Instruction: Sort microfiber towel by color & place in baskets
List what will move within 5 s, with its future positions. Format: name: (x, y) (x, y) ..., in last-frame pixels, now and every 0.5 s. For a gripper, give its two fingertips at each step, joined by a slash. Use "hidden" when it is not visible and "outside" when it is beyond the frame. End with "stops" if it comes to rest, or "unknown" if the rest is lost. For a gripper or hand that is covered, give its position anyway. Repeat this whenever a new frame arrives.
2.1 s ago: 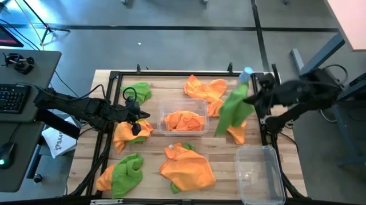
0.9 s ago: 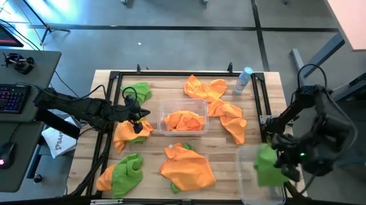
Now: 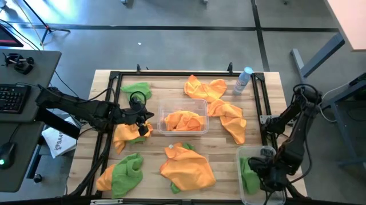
green microfiber towel: (137, 93) (137, 93) (137, 93) (137, 93) (137, 93) (137, 94) (137, 94) (137, 94) (139, 90) (142, 84) (139, 71)
robot's left gripper: (154, 115)/(154, 115) (154, 115)/(154, 115) (154, 115)/(154, 115) (155, 114)/(155, 114) (155, 102)/(155, 102) (146, 79)/(146, 79) (132, 82)/(135, 83) (134, 89)/(137, 91) (137, 91)/(137, 92) (136, 82)/(136, 82) (128, 57)/(128, 57)
robot's right gripper: (258, 175)/(258, 175) (260, 177)/(261, 171) (250, 153)/(250, 153) (234, 123)/(234, 123) (232, 110)/(232, 110) (223, 103)/(223, 103) (221, 101)/(221, 101) stops

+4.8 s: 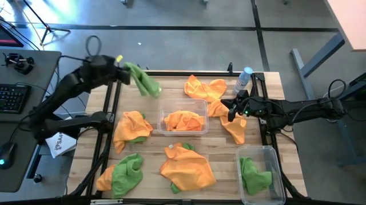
green microfiber towel: (144, 80) (148, 70) (168, 77) (176, 83) (178, 85) (200, 88) (232, 116) (251, 147) (252, 158) (253, 168) (253, 174)
robot's left gripper: (129, 68)/(129, 68) (143, 53)/(143, 53) (170, 65)/(170, 65) (179, 75)/(179, 75) (177, 79)/(177, 79) (164, 72)/(166, 75) (151, 80)/(152, 82) (145, 83)/(146, 84) stops
robot's right gripper: (220, 100)/(220, 100) (215, 93)/(216, 91) (190, 87)/(195, 79) (172, 88)/(176, 79) (178, 82)/(178, 81) (204, 83)/(204, 83) (241, 114)/(241, 114) (269, 153)/(269, 153) (273, 174)/(273, 174) (259, 176)/(259, 176) (256, 176)/(256, 176)

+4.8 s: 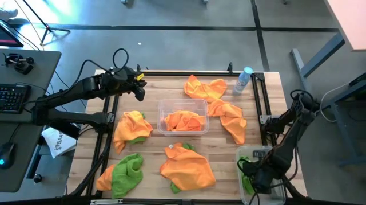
orange microfiber towel: (230, 118) (230, 118) (230, 118) (230, 118) (230, 118) (230, 118) (230, 118) (230, 115) (231, 109) (228, 103) (208, 96)
robot's right gripper: (257, 176)/(257, 176) (252, 174)/(252, 173) (258, 180)/(258, 174) (259, 174)/(260, 171) (256, 142)/(256, 142) (244, 120)/(244, 120) (239, 118)/(242, 116) (233, 120)/(237, 118) (238, 114)/(239, 114) (235, 91)/(235, 91) (212, 90)/(212, 90)

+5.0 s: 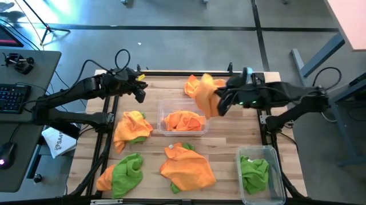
orange microfiber towel: (208, 96) (190, 110) (185, 117) stops
robot's left gripper: (146, 84)/(147, 85) (148, 85)/(149, 87) (149, 87)/(150, 89) (148, 88)/(149, 90) (147, 89)/(148, 91) (146, 89)/(147, 91) (146, 89)/(147, 91) (146, 89)/(147, 91) (146, 89)/(147, 91) (146, 90)/(147, 91) (148, 99)/(149, 99)
robot's right gripper: (212, 90)/(212, 90) (193, 105)/(193, 105) (184, 114)/(184, 114) (182, 117)/(182, 117) (182, 119)/(182, 119) (182, 117)/(182, 117) (181, 119)/(181, 119) (182, 115)/(183, 114) (187, 112)/(192, 109) (204, 112)/(204, 112) (227, 108)/(227, 108)

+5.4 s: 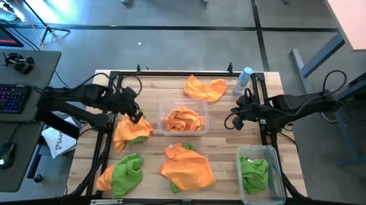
green microfiber towel: (127, 175) (127, 175) (127, 175) (127, 175) (127, 175) (127, 175) (129, 172) (134, 159) (139, 137) (139, 129) (139, 122)
robot's left gripper: (139, 109)/(139, 109) (133, 136)/(133, 136) (130, 148)/(132, 148) (126, 166)/(127, 168) (124, 178)/(124, 180) (122, 179)/(123, 180) (127, 173)/(127, 173) (134, 152)/(134, 152) (131, 118)/(131, 118) (126, 100)/(126, 100) (132, 99)/(132, 99)
robot's right gripper: (231, 110)/(231, 110) (232, 107)/(232, 107) (233, 106)/(233, 106) (233, 106)/(233, 106) (233, 106)/(233, 106) (233, 106)/(233, 106) (233, 106)/(233, 106) (232, 107)/(232, 107) (218, 105)/(218, 105) (181, 103)/(183, 97) (139, 111)/(140, 99)

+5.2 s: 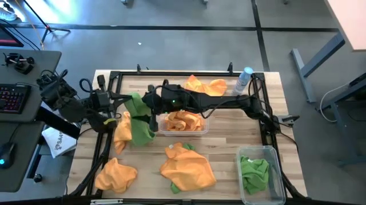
green microfiber towel: (140, 119) (162, 123) (185, 127) (232, 140) (258, 154) (262, 173) (258, 175) (255, 175) stops
robot's left gripper: (132, 96)/(132, 96) (143, 94)/(143, 94) (162, 108)/(162, 108) (166, 112)/(166, 112) (164, 119)/(164, 119) (164, 122)/(164, 122) (164, 122)/(164, 122) (164, 122)/(164, 122) (163, 122)/(163, 122) (164, 119)/(164, 119) (165, 117)/(165, 117)
robot's right gripper: (133, 118)/(133, 105) (139, 122)/(139, 120) (182, 122)/(182, 122) (231, 132)/(231, 132) (263, 160)/(263, 160) (276, 182)/(276, 182) (262, 169)/(262, 169) (254, 178)/(254, 178) (251, 173)/(251, 173) (253, 176)/(252, 173) (257, 173)/(257, 167)

